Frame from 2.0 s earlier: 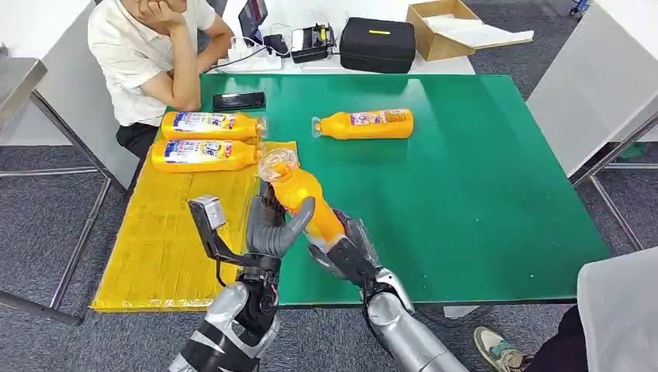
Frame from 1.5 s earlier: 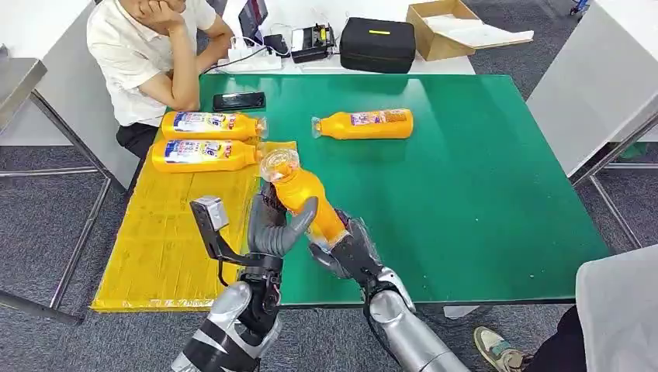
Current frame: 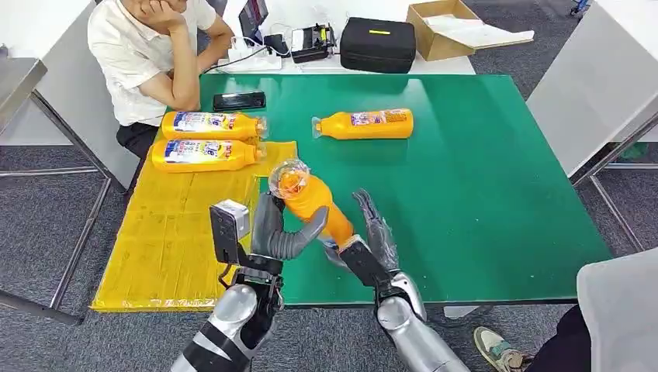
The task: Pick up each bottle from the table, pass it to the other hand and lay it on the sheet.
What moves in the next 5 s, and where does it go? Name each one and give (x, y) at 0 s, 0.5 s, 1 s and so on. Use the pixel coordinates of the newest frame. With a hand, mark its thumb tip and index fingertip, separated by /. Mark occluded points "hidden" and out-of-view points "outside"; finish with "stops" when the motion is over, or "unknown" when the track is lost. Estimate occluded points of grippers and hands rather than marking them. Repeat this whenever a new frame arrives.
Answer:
orange detergent bottle: (314, 208) (295, 198) (278, 204) (258, 203) (239, 203) (226, 208) (218, 216) stops
left robot hand: (326, 209)/(281, 182) (320, 212)/(287, 172) (309, 219)/(298, 180) (294, 223)/(296, 185) (277, 223)/(283, 186) (265, 225)/(271, 188) (257, 229)/(264, 193) (260, 231)/(267, 194) (267, 231)/(272, 193) (279, 226)/(280, 176) (287, 218)/(287, 163)
right robot hand: (322, 239)/(359, 191) (341, 251)/(375, 193) (363, 247)/(402, 194) (375, 247)/(417, 197) (379, 249)/(422, 200) (375, 248)/(417, 199) (366, 245)/(405, 195) (359, 244)/(397, 193) (355, 245)/(392, 195) (357, 246)/(395, 196) (365, 242)/(409, 193)
seated person's left-side hand: (169, 10)/(174, 8) (169, 10)/(173, 8) (169, 10)/(173, 8) (169, 10)/(173, 8) (169, 10)/(173, 8) (169, 10)/(173, 8) (169, 10)/(173, 8) (169, 10)/(173, 8) (169, 10)/(173, 8) (169, 10)/(173, 8) (280, 44)/(288, 52)
operator's hand: outside outside outside outside (629, 82)/(609, 94) (606, 85)/(584, 96) (590, 89)/(567, 99) (600, 86)/(578, 97) (640, 66)/(625, 75) outside outside

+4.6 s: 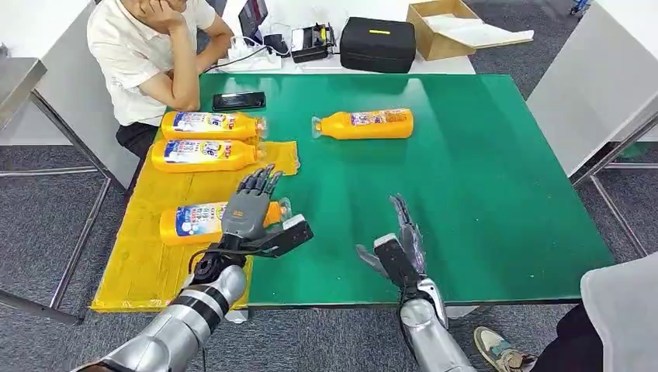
orange detergent bottle: (221, 220) (221, 220) (221, 220) (221, 220) (220, 220) (200, 181) stops
orange detergent bottle: (366, 124) (366, 124) (379, 193) (389, 227) (391, 230) (391, 230) (390, 229) (389, 229) (389, 228) (389, 223) (391, 219)
left robot hand: (282, 225)/(282, 172) (289, 217)/(289, 160) (286, 224)/(243, 174) (277, 244)/(213, 195) (268, 256)/(204, 207) (268, 257)/(207, 209) (275, 258)/(216, 207) (278, 258)/(222, 207) (282, 259)/(228, 209) (285, 260)/(232, 210) (287, 261)/(236, 210)
right robot hand: (358, 247)/(396, 196) (367, 240)/(412, 192) (391, 243)/(439, 196) (416, 252)/(440, 203) (423, 261)/(437, 211) (415, 265)/(439, 215) (401, 257)/(425, 203) (399, 256)/(423, 203) (399, 255)/(425, 204) (403, 252)/(423, 209) (407, 248)/(421, 211)
seated person's left-side hand: (169, 10)/(173, 8) (307, 52)/(317, 63) (323, 152)/(331, 168) (329, 196)/(338, 211) (253, 193)/(254, 217) (225, 164)/(228, 183) (209, 17)/(210, 27) (180, 10)/(182, 13) (161, 9)/(160, 5) stops

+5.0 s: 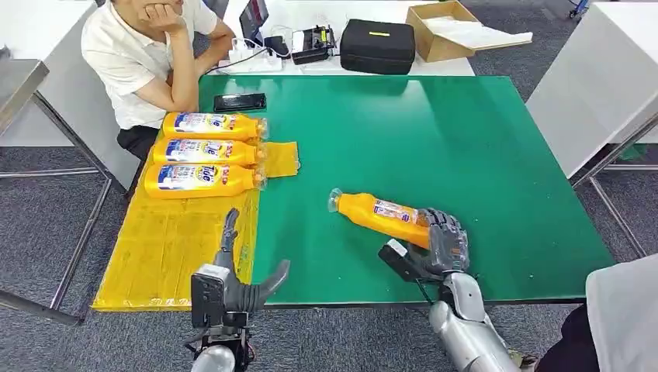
orange detergent bottle: (391, 219) (390, 217) (387, 211) (383, 211) (375, 211) (358, 209) (358, 212) (361, 215) (363, 219) (366, 222) (367, 223)
left robot hand: (287, 261)/(236, 210) (288, 262)/(240, 213) (292, 265)/(250, 222) (295, 270)/(259, 232) (302, 276)/(274, 243) (308, 273)/(283, 245) (314, 265)/(287, 232) (314, 263)/(287, 227) (314, 264)/(285, 224) stops
right robot hand: (407, 248)/(421, 211) (408, 247)/(420, 210) (409, 247)/(419, 209) (406, 246)/(414, 208) (399, 244)/(406, 206) (387, 242)/(389, 205) (385, 244)/(389, 205) (386, 248)/(390, 208) (387, 251)/(391, 212) (388, 255)/(392, 215) (389, 257)/(393, 217)

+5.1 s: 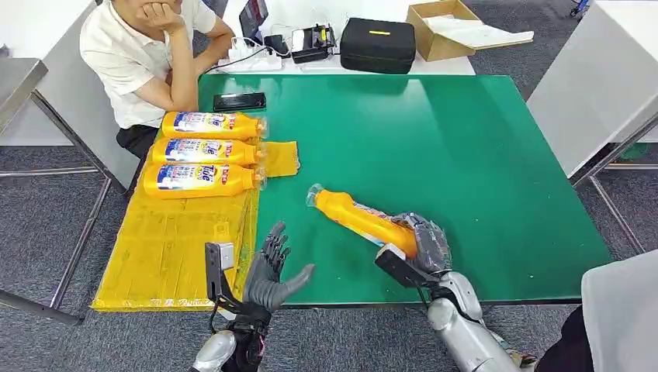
orange detergent bottle: (367, 223) (364, 229) (362, 230) (363, 230) (364, 227) (361, 224) (356, 222) (351, 219) (353, 217) stops
left robot hand: (313, 266)/(283, 223) (307, 270)/(277, 227) (310, 278)/(276, 231) (309, 281)/(275, 233) (304, 284)/(271, 237) (303, 285)/(271, 239) (303, 288)/(271, 240) (301, 292)/(271, 245) stops
right robot hand: (390, 257)/(394, 217) (390, 263)/(407, 215) (387, 265)/(406, 215) (385, 263)/(403, 213) (382, 257)/(400, 206) (378, 253)/(397, 204) (373, 250)/(395, 203) (369, 246)/(392, 201) (377, 244)/(396, 195) (386, 241)/(400, 190) (376, 240)/(388, 186)

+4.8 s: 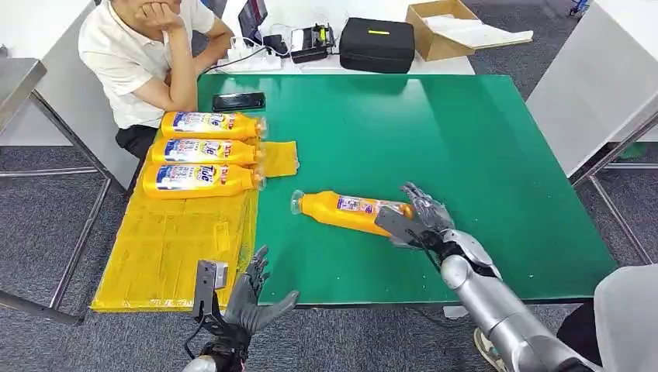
orange detergent bottle: (356, 213) (351, 215) (348, 214) (349, 210) (351, 207) (354, 206) (348, 210) (328, 219) (305, 222) (282, 225) (282, 224)
left robot hand: (297, 292)/(266, 247) (300, 292)/(269, 245) (301, 292)/(271, 245) (304, 294)/(275, 248) (305, 292)/(277, 247) (301, 284)/(268, 234) (300, 277)/(262, 222) (301, 270)/(263, 220) (292, 256)/(254, 217) (283, 242)/(245, 214) (291, 248)/(253, 218)
right robot hand: (391, 239)/(403, 186) (368, 239)/(380, 185) (364, 237)/(376, 185) (371, 236)/(380, 191) (378, 235)/(386, 195) (378, 240)/(390, 201) (370, 254)/(384, 212) (352, 268)/(363, 220) (330, 273)/(341, 224) (308, 278)/(318, 227) (302, 275)/(317, 227)

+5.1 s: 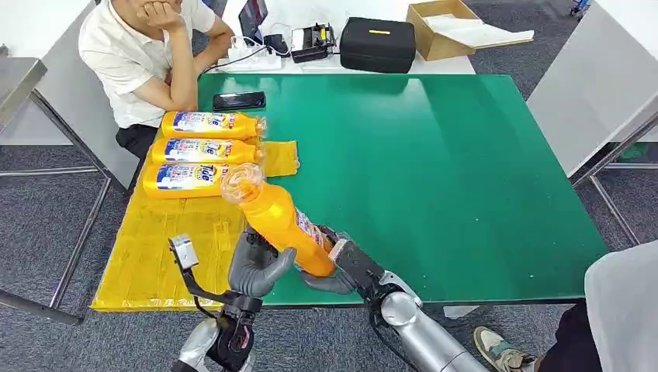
orange detergent bottle: (283, 223) (286, 224) (290, 226) (281, 231) (272, 235) (256, 227) (242, 223) (233, 227) (227, 225) (227, 222) (227, 219)
left robot hand: (293, 250)/(255, 219) (299, 243)/(258, 216) (302, 245)/(261, 216) (297, 251)/(259, 213) (291, 257)/(257, 209) (272, 250)/(260, 203) (255, 245)/(259, 203) (251, 247)/(254, 204) (257, 250)/(253, 200) (270, 259)/(257, 203) (284, 267)/(261, 206)
right robot hand: (301, 274)/(318, 227) (300, 275)/(318, 228) (299, 282)/(320, 234) (334, 269)/(358, 217) (369, 257)/(396, 199) (376, 243)/(402, 185) (373, 234)/(396, 178) (367, 236)/(388, 181) (368, 240)/(392, 187) (371, 246)/(406, 194) (375, 253)/(421, 201)
operator's hand: outside outside outside outside outside outside (613, 114)/(589, 125) (596, 131)/(572, 141) (598, 132)/(575, 142) outside outside

